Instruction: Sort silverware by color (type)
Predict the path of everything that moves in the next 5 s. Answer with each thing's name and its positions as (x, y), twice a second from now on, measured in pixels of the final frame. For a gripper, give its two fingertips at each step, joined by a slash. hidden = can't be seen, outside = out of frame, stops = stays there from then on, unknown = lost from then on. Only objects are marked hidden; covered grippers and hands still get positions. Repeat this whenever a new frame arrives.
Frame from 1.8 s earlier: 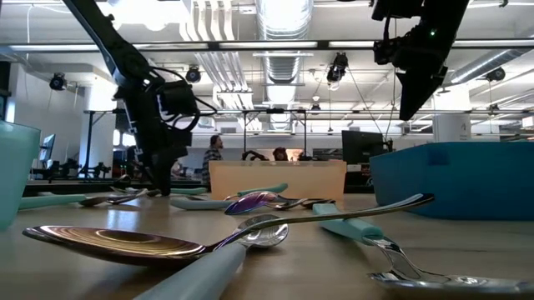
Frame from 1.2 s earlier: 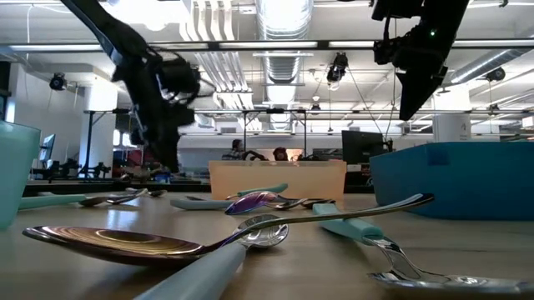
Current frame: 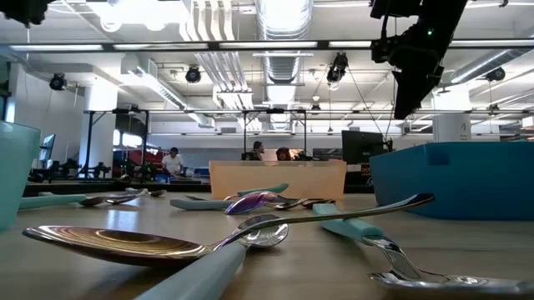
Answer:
robot's left gripper: outside outside outside (95, 145)/(92, 138) (151, 165)/(146, 166) (158, 182)/(152, 183) (152, 188)/(146, 189) (153, 192)/(146, 194) (151, 192)/(149, 193) (153, 191)/(153, 191) (164, 181)/(164, 181)

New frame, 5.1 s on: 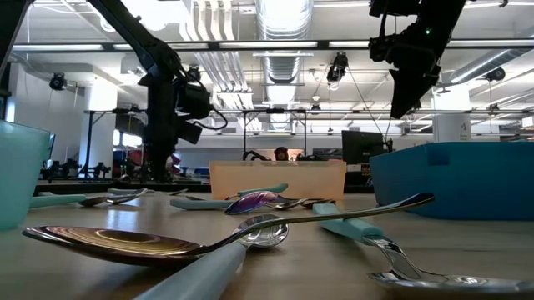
grey-handled spoon: (147, 193) (146, 193) (145, 193) (155, 169) (221, 128) (244, 146) hidden hidden hidden hidden hidden
robot's left gripper: (157, 181)/(157, 181) (138, 190)/(138, 191) (136, 195)/(136, 195) (152, 174)/(153, 174) (228, 119)/(228, 118) (252, 146)/(253, 145) (252, 140)/(255, 138) (195, 122)/(197, 117) (69, 161)/(69, 157) (37, 192)/(35, 192) (36, 211)/(34, 213)

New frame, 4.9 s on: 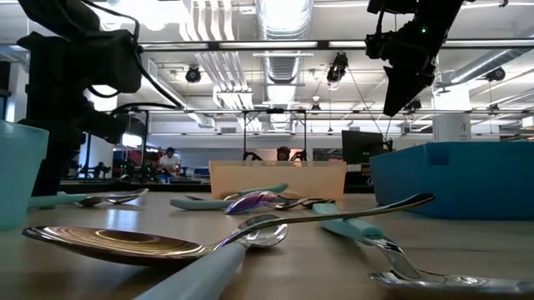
iridescent purple spoon: (82, 200) (73, 192) (147, 149) (221, 107) (249, 99) (255, 101) (267, 96) (272, 94) (273, 94) (274, 95) (269, 89)
robot's left gripper: (38, 208)/(36, 211) (42, 196)/(42, 196) (157, 121)/(157, 121) (244, 77)/(244, 77) (257, 106)/(257, 106) (260, 89)/(260, 89) (276, 84)/(276, 84) (278, 86)/(278, 86) (278, 86)/(278, 86) (279, 87)/(279, 86) (281, 76)/(281, 76)
robot's right gripper: (388, 111)/(391, 113) (387, 111)/(391, 113) (382, 109)/(385, 111) (345, 100)/(352, 105) (287, 62)/(291, 74) (269, 58)/(275, 76) (264, 50)/(268, 65) (269, 65)/(269, 66) (271, 67)/(271, 67) (272, 69)/(272, 69) (286, 64)/(286, 64)

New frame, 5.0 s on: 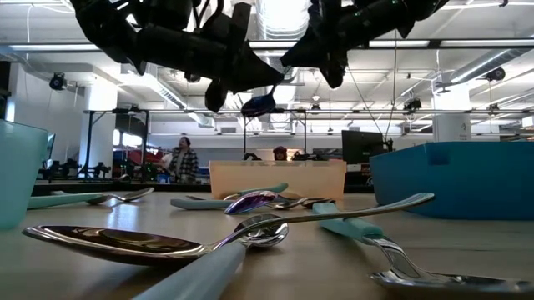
iridescent purple spoon: (269, 89) (270, 92) (340, 102) (447, 106) (475, 121) hidden hidden hidden hidden hidden hidden
teal-handled spoon: (86, 197) (86, 197) (86, 197) (86, 197) (86, 197) (86, 197) (86, 197) (86, 197) (87, 197) (97, 149) (86, 53)
robot's left gripper: (281, 76)/(281, 76) (282, 78)/(285, 71) (276, 66)/(280, 49) (249, 73)/(252, 59) (211, 77)/(212, 63) (136, 129)/(138, 119) (63, 157)/(67, 150) (61, 178)/(65, 176) (56, 205)/(58, 208) (58, 184)/(59, 183) (50, 10)/(48, 2)
robot's right gripper: (286, 64)/(286, 64) (284, 67)/(285, 67) (323, 66)/(323, 66) (432, 76)/(432, 76) (468, 79)/(468, 84) (517, 63)/(518, 68) (462, 74)/(461, 80) (443, 95)/(442, 102) (449, 104)/(448, 112) (445, 105)/(444, 111) (440, 106)/(440, 111)

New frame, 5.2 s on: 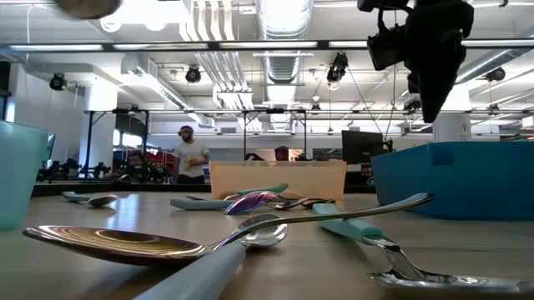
grey-handled spoon: (90, 199) (90, 199) (90, 199) (90, 199) (89, 199) (86, 199) (83, 200) (98, 188) (189, 125) (280, 63) (304, 38)
robot's left gripper: outside outside outside (87, 149)/(72, 150) (97, 180)/(84, 182) (86, 195)/(71, 197) (80, 210)/(70, 212) (123, 193)/(123, 193) (244, 113)/(244, 113) (295, 59)/(295, 59) (307, 30)/(307, 29)
robot's right gripper: (431, 107)/(431, 112) (417, 104)/(417, 109) (412, 104)/(412, 109) (411, 105)/(412, 110) (407, 107)/(408, 111) (407, 107)/(407, 112) (406, 109)/(406, 113) (408, 109)/(408, 113) (361, 87)/(360, 92) (301, 38)/(302, 45) (305, 49)/(306, 55)

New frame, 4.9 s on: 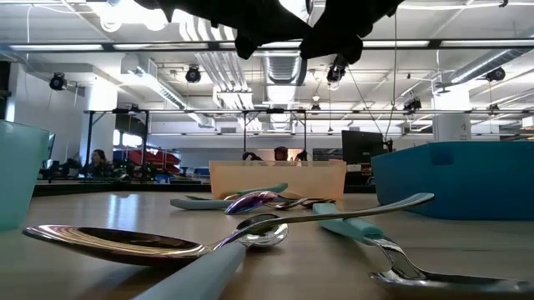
grey-handled spoon: (304, 38) (305, 35) (313, 22) (316, 20) (317, 33) (311, 107) (299, 160) hidden hidden hidden hidden
teal-handled spoon: (239, 193) (239, 193) (239, 193) (239, 193) (239, 193) (239, 193) (239, 193) (239, 193) (239, 193) (237, 193) (233, 182)
robot's left gripper: (307, 29)/(307, 29) (307, 27)/(308, 26) (310, 14)/(311, 13) (311, 13)/(311, 12) (302, 34)/(307, 26) (279, 68)/(284, 61) (264, 81)/(269, 74) (248, 116)/(253, 112) (245, 177)/(252, 177) (239, 199)/(249, 199) (240, 193)/(242, 193)
robot's right gripper: (303, 46)/(303, 52) (306, 57)/(308, 61) (297, 52)/(299, 56) (298, 52)/(299, 54) (309, 47)/(310, 48) (310, 124)/(311, 124) (304, 159)/(307, 159) (326, 118)/(331, 123) (357, 99)/(358, 105) stops

